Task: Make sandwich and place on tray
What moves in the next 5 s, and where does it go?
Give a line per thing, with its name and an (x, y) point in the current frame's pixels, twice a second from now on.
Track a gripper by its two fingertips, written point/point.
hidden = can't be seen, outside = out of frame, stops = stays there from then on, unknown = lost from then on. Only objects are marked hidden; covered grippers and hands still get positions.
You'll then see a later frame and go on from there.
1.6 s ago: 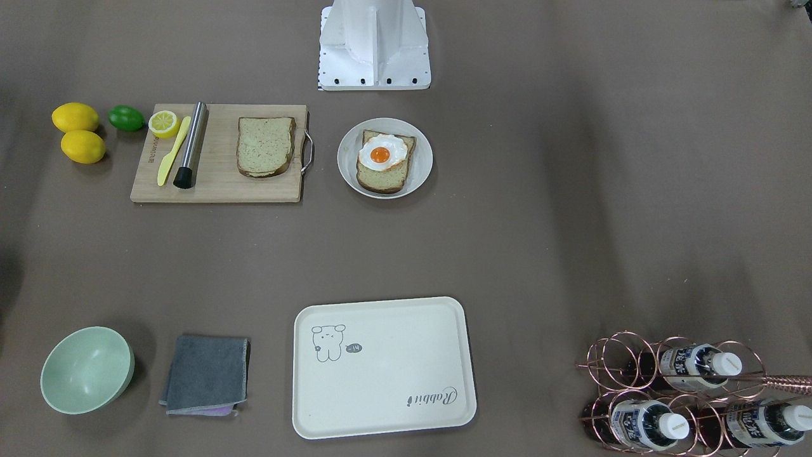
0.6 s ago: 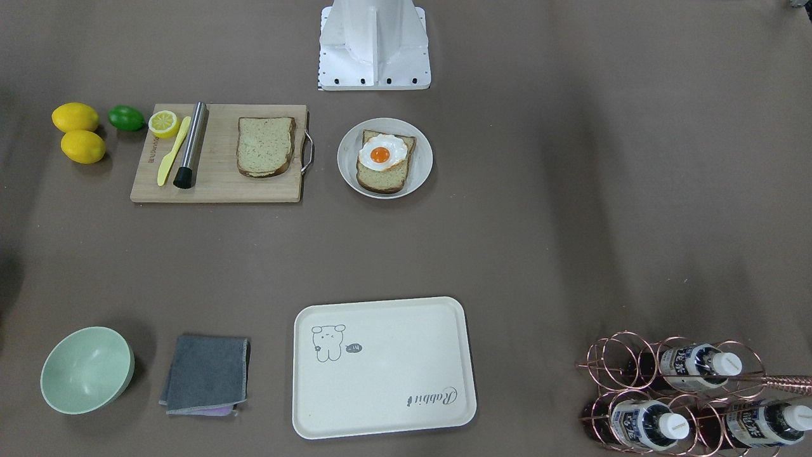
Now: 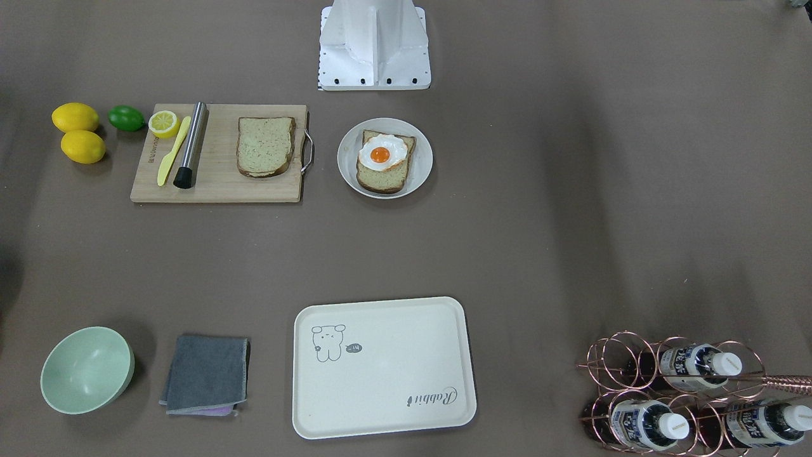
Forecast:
robot's left gripper: outside outside outside outside outside outside outside/(766, 190) (651, 214)/(607, 199) (522, 179)/(482, 165) (481, 167)/(442, 154) (479, 167)/(440, 155)
robot's right gripper: outside outside outside outside outside outside outside outside (131, 174)/(81, 186) (199, 156)/(153, 162) (246, 146)/(207, 151)

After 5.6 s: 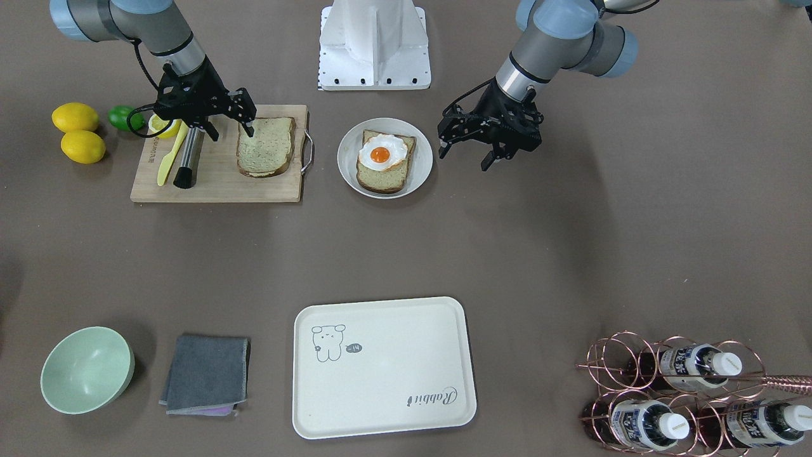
plain bread slice: (265, 146) (265, 146) (265, 145) (266, 145) (277, 141) (288, 137) (311, 135) (352, 136) (373, 140) (380, 147) (386, 151)
robot's right gripper: (252, 136)/(220, 140) (247, 135)/(226, 138) (253, 131)/(233, 134) (253, 130)/(240, 132) (248, 130)/(244, 131) (252, 119)/(249, 120) (293, 120)/(291, 121) (338, 117)/(337, 118) (363, 120)/(361, 120) (367, 126)/(366, 126) (366, 131)/(364, 132)

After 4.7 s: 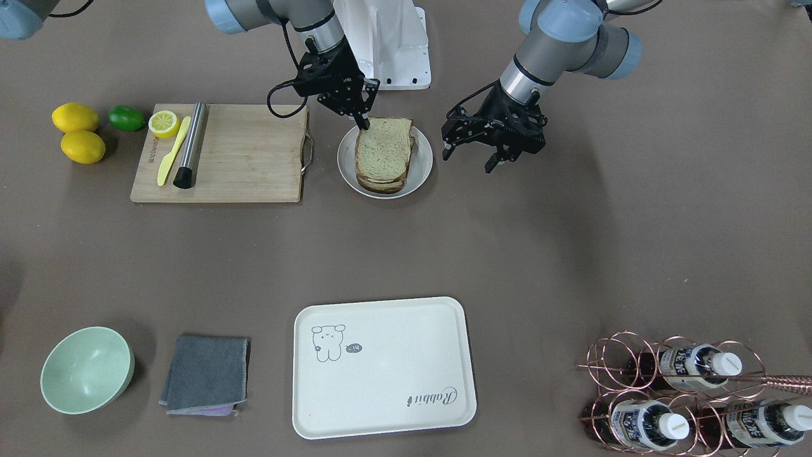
robot's left gripper: (484, 171)/(445, 158) (484, 171)/(445, 159) (484, 171)/(445, 159) (482, 171)/(444, 159) (480, 171)/(442, 158) (481, 171)/(442, 159) (480, 169)/(442, 158) (467, 165)/(435, 156) (451, 159)/(433, 154) (444, 155)/(427, 150) (434, 160)/(419, 156)
robot's right gripper: (367, 129)/(365, 129) (368, 131)/(366, 131) (379, 127)/(362, 130) (356, 139)/(315, 144) (245, 176)/(194, 178) (33, 183)/outside outside outside stops

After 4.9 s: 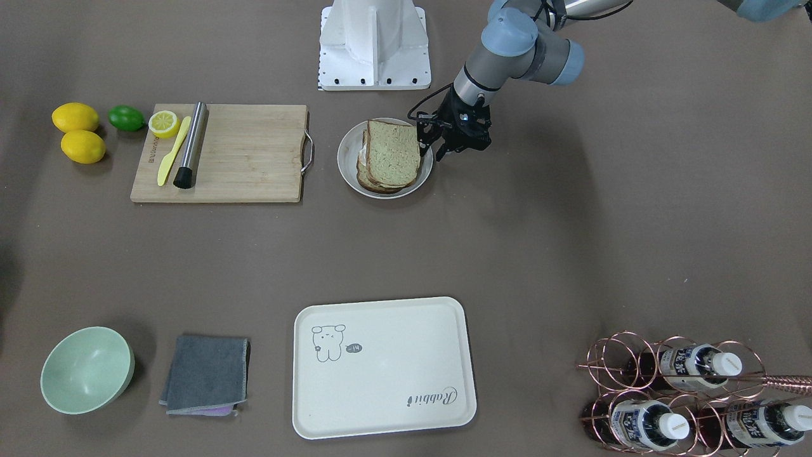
plain bread slice: (393, 154) (393, 155) (392, 156) (399, 221) (406, 290) (405, 346) (384, 366) (373, 376) stops
round white plate: (384, 157) (386, 160) (387, 162) (393, 226) (400, 293) (399, 347) (377, 365) (367, 374) stops
bread slice with fried egg: (384, 161) (385, 163) (386, 165) (392, 229) (399, 296) (397, 350) (376, 368) (365, 377) stops
robot's left gripper: (435, 159)/(420, 155) (431, 161)/(421, 158) (430, 164)/(429, 164) (444, 197)/(443, 196) (458, 275)/(457, 274) (460, 350)/(458, 350) (430, 363)/(429, 363) (435, 362)/(407, 363) (484, 329)/(435, 329) (572, 221)/(526, 216) (730, 168)/(679, 159)

